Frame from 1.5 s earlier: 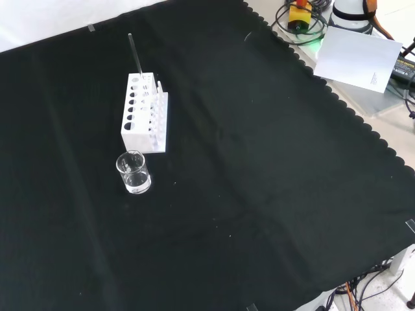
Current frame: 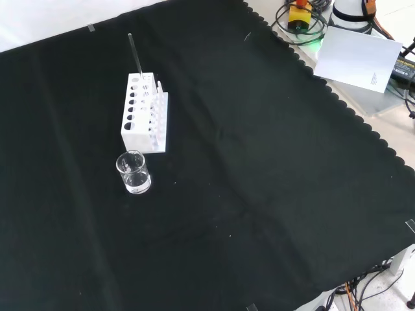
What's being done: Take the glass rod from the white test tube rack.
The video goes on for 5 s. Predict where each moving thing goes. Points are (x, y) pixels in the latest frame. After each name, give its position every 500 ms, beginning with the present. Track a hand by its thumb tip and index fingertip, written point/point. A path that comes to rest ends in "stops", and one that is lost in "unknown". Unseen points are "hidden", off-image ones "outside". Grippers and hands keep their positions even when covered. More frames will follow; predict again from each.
white and black robot hand: outside outside outside outside outside (112, 9)/(141, 14) (111, 20)/(137, 23) (110, 30)/(135, 33) (114, 36)/(137, 38) (119, 43)/(141, 44) (121, 47)/(142, 47)

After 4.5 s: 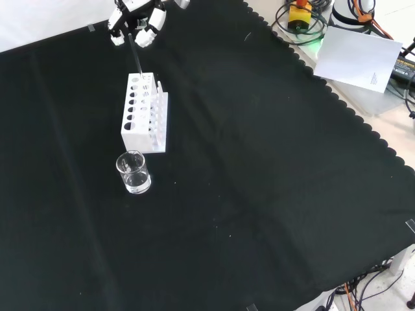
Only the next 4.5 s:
glass rod: (139, 65) (139, 65) (139, 65) (139, 65) (139, 65) (139, 65) (141, 65) (142, 59) (144, 49) (145, 39)
white and black robot hand: (119, 43)/(141, 44) (121, 47)/(142, 47) (123, 47)/(144, 47) (124, 51)/(143, 50) (128, 51)/(144, 49) (129, 51)/(143, 49) (132, 49)/(143, 49) (136, 38)/(145, 43) (137, 27)/(147, 32) (141, 14)/(151, 19)

